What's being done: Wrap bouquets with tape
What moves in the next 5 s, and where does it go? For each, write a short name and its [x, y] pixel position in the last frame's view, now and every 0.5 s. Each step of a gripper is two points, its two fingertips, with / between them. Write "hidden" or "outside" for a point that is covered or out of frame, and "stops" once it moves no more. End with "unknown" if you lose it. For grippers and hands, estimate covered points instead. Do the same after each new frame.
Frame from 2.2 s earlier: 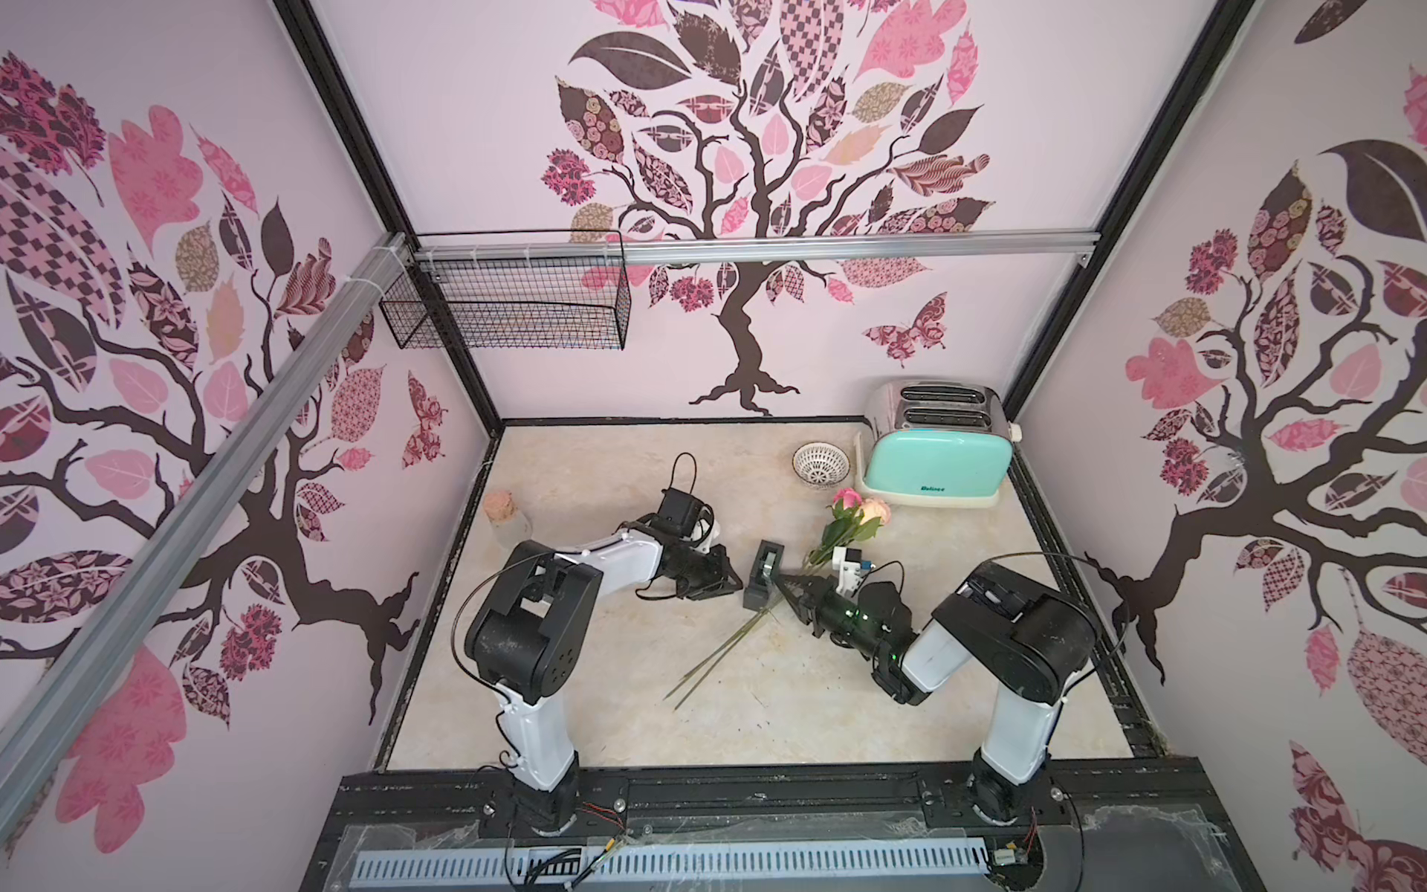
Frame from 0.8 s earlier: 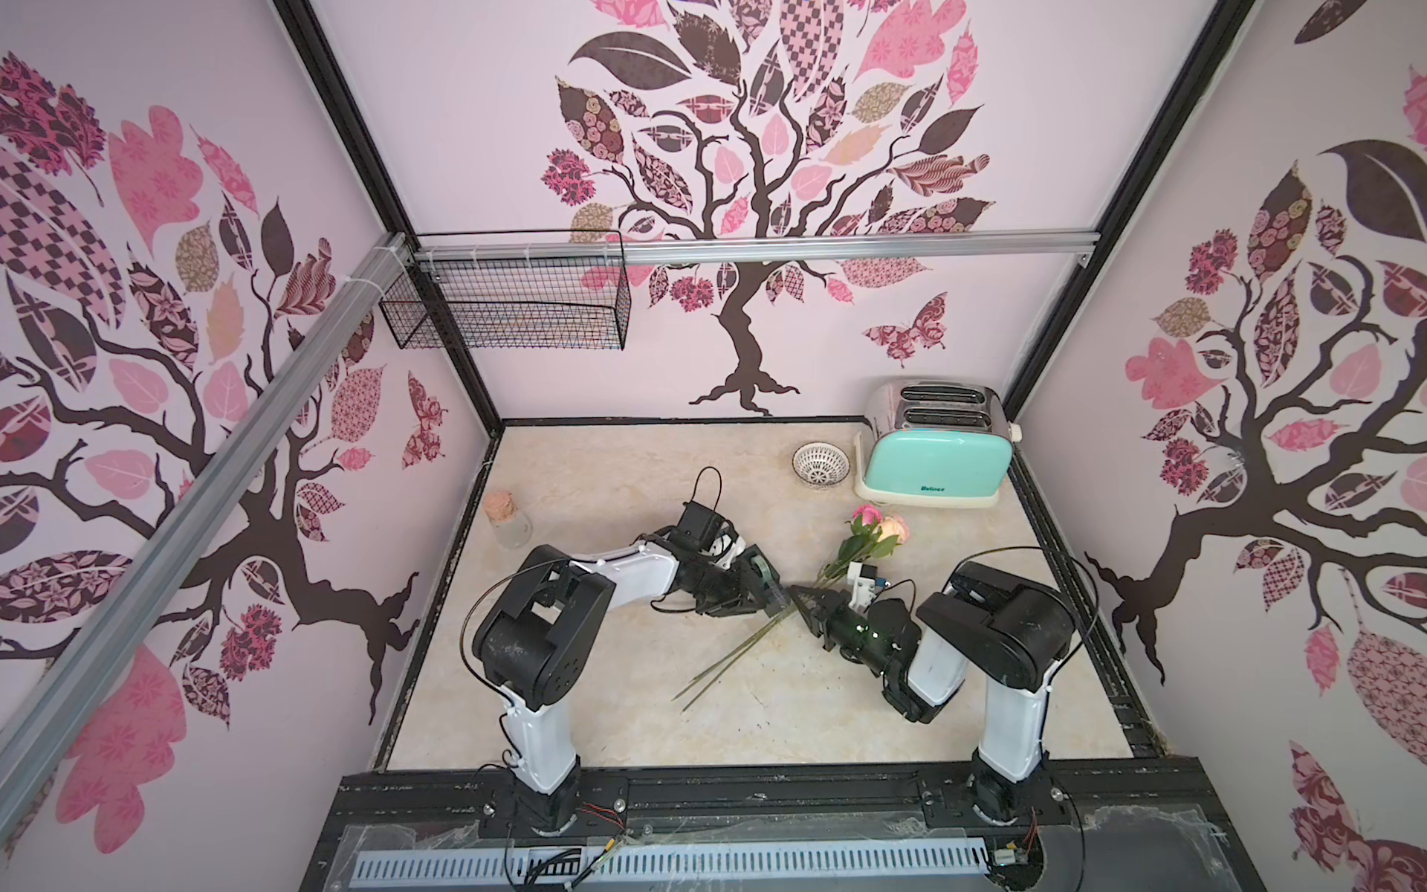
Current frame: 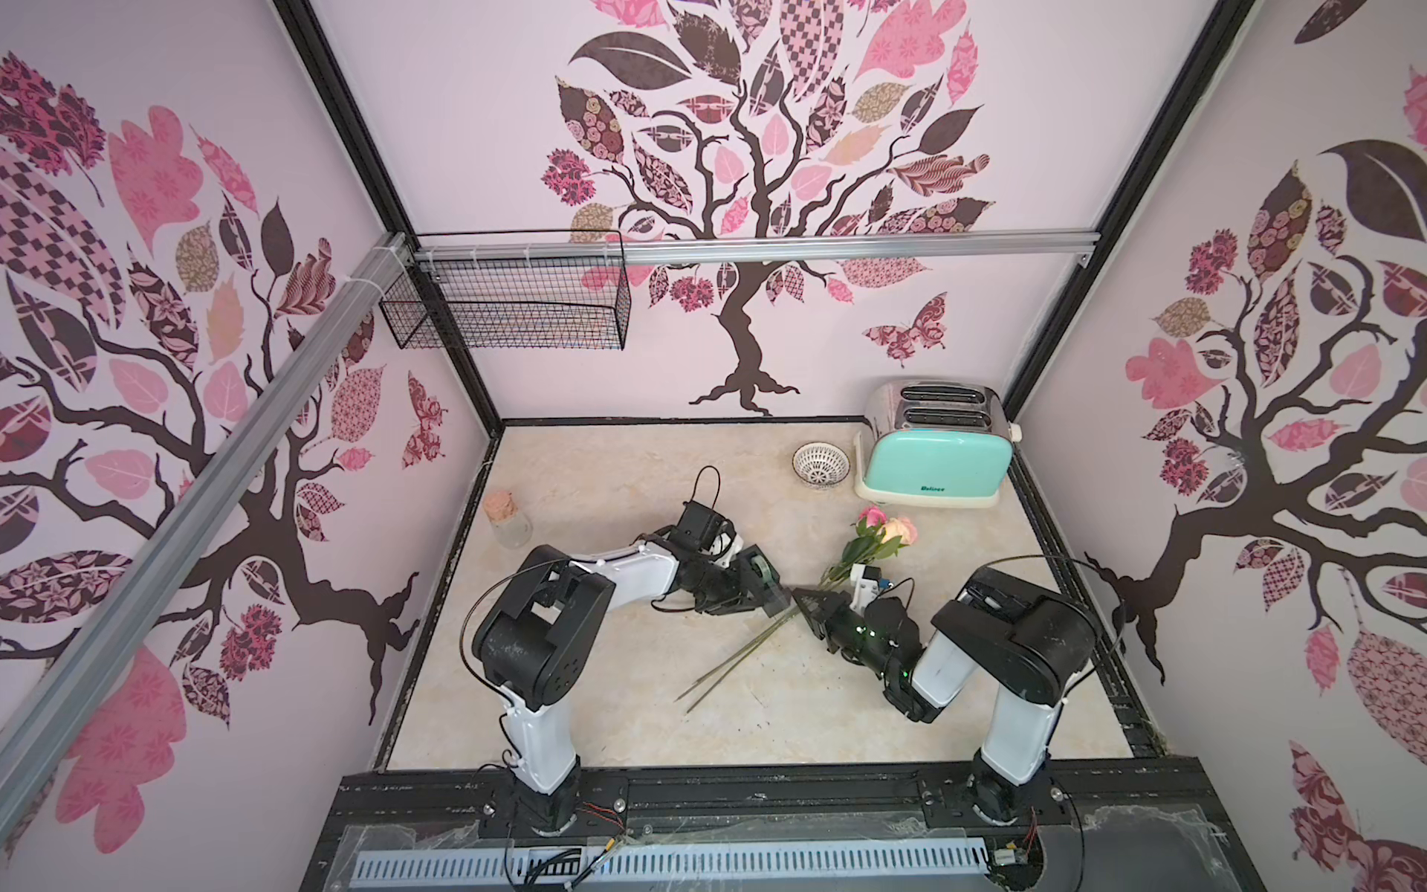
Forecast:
bouquet of pink and cream roses: [816, 591] [816, 595] [816, 595] [816, 595] [816, 594] [814, 595] [814, 583] [820, 521] [798, 509] stops
robot's left gripper: [754, 606]/[763, 603] [748, 606]/[757, 603] [747, 584]/[769, 588] [751, 593]/[779, 606] [752, 592]/[782, 605] [744, 602]/[771, 617] [746, 560]/[778, 572] [731, 516]/[756, 521] [771, 538]/[790, 543] [770, 555]/[786, 559] [771, 553]/[788, 557]
robot's right gripper: [794, 593]/[795, 594] [793, 597]/[794, 598] [793, 598]/[794, 599] [793, 597]/[794, 599] [793, 597]/[793, 599] [789, 600]/[790, 602] [794, 591]/[795, 592] [787, 526]/[788, 527] [773, 526]/[775, 527] stops

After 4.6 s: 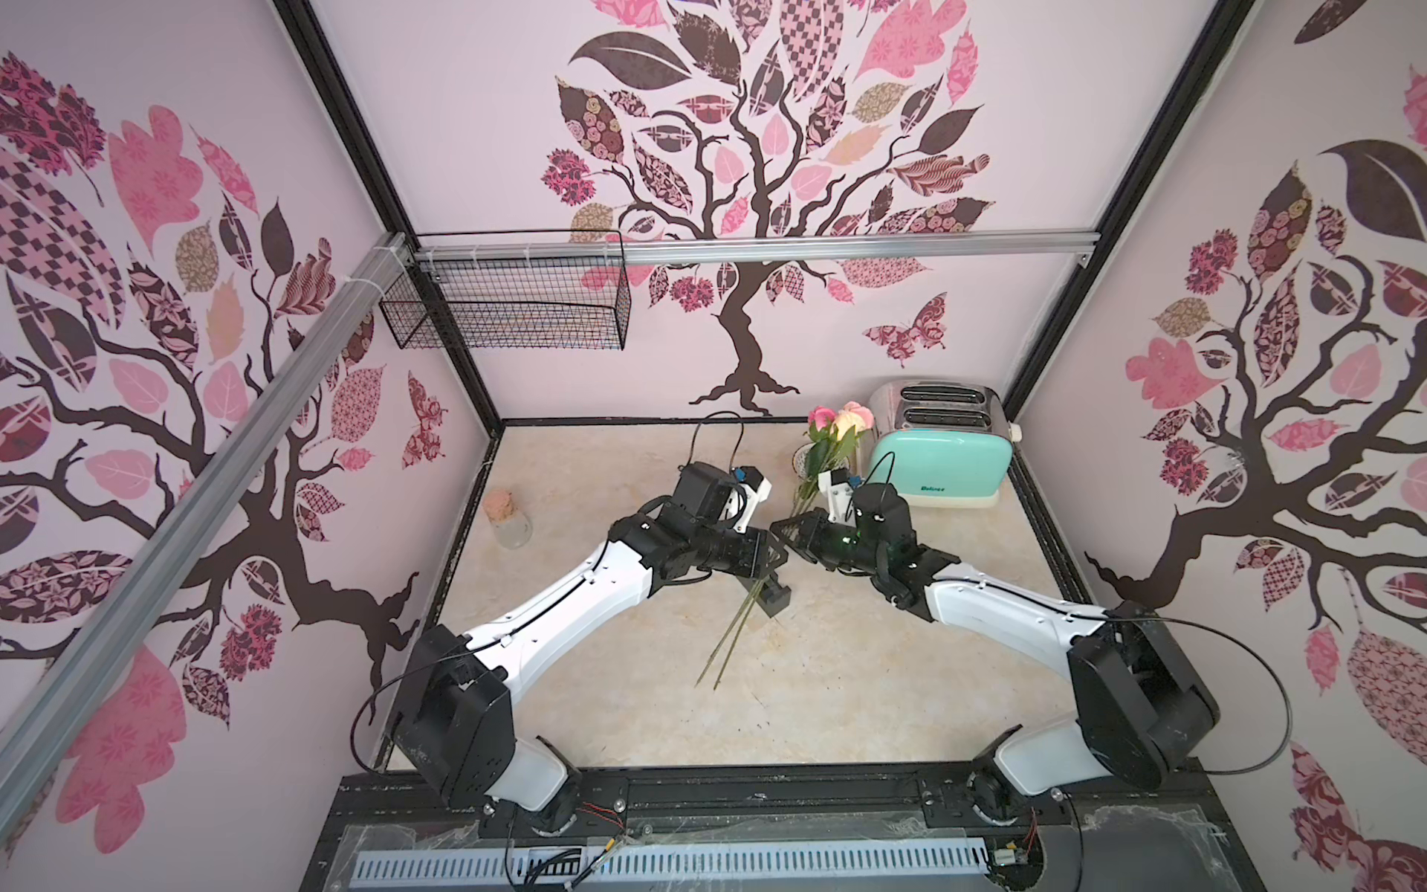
robot's left gripper: [770, 554]/[787, 558] [772, 554]/[788, 558] [780, 550]/[790, 552] [780, 552]/[794, 554] [738, 523]/[763, 524] [773, 583]/[786, 583] stops

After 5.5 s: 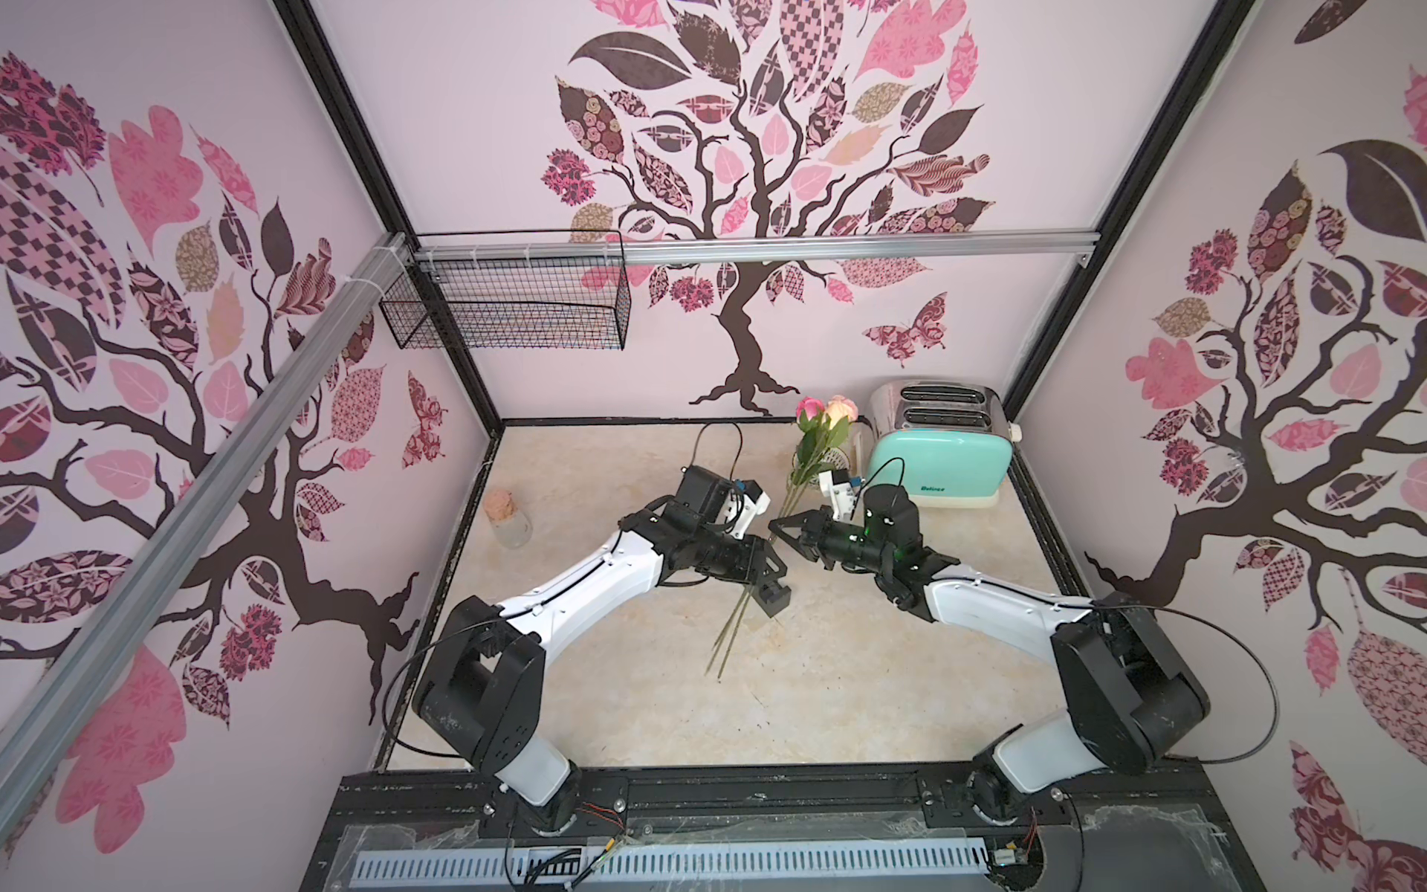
bouquet of pink and cream roses: [789, 502] [780, 486] [787, 488] [787, 503] [783, 502] [780, 497] [787, 491] [799, 500] [797, 524] stops
robot's left gripper: [766, 570]/[784, 572] [764, 574]/[773, 569] [770, 570]/[772, 570] [754, 584]/[755, 585] [755, 576]/[757, 577] [754, 575]/[756, 576] [720, 544]/[757, 549] [686, 536]/[723, 533] [678, 540]/[716, 538] [668, 542]/[707, 538] [544, 553]/[600, 530]
robot's right gripper: [771, 525]/[771, 526] [764, 509]/[764, 510] [763, 517]/[767, 524] [765, 522]/[771, 529] [762, 526]/[767, 532] [763, 524]/[764, 526] [773, 520]/[775, 521] [803, 541]/[806, 541] [802, 539]/[806, 539] [789, 542]/[811, 540] [838, 517]/[892, 511]

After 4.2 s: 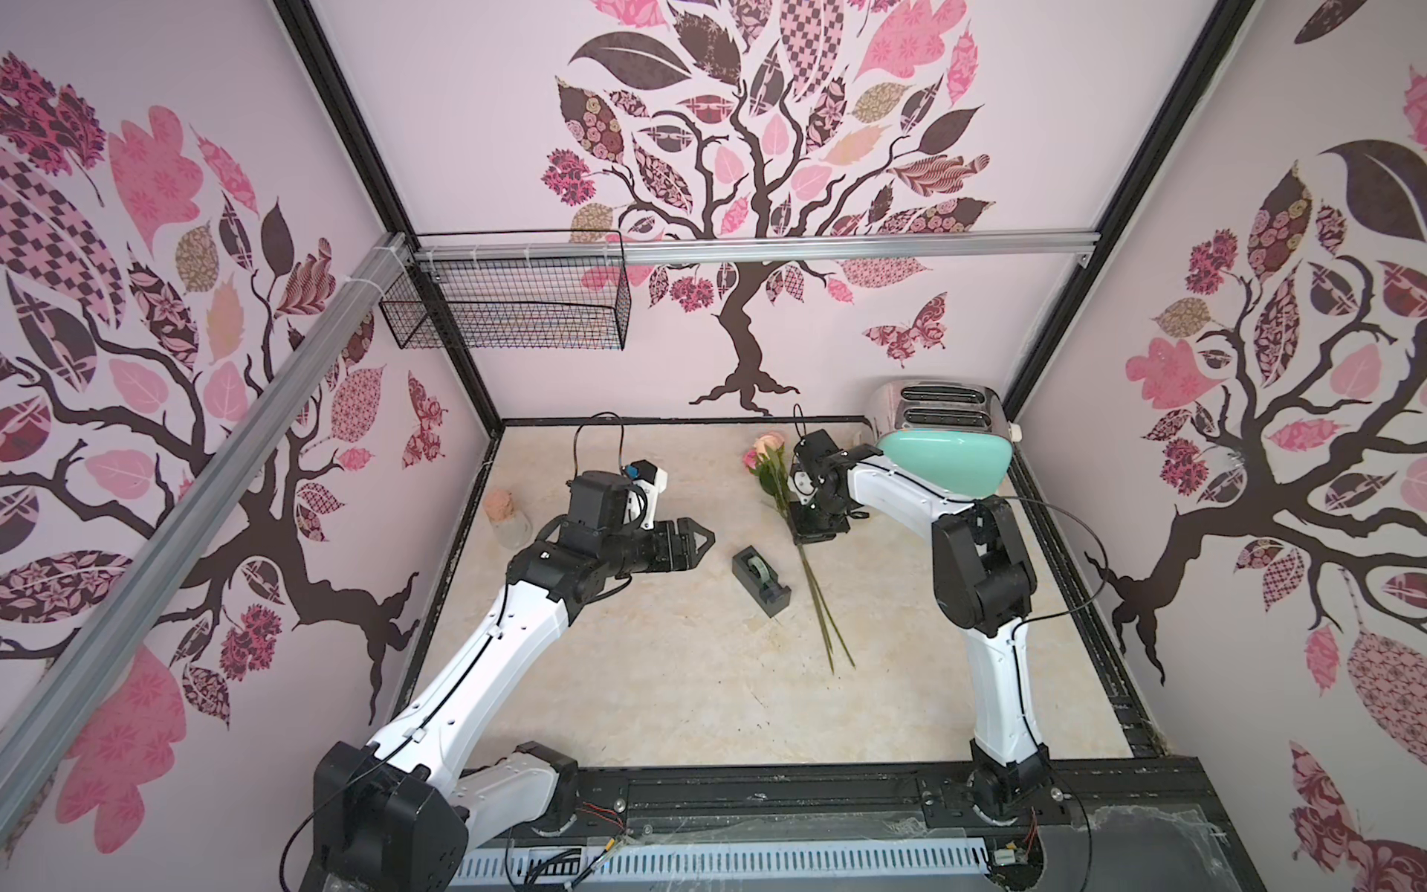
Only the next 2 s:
robot's left gripper: [676, 542]/[714, 539] [637, 539]/[686, 531] [495, 578]/[552, 550] [512, 568]/[566, 548] [534, 543]/[588, 531]
robot's right gripper: [796, 541]/[804, 541] [795, 537]/[825, 534] [885, 541]/[943, 540] [927, 539]/[986, 549] [919, 532]/[973, 540]

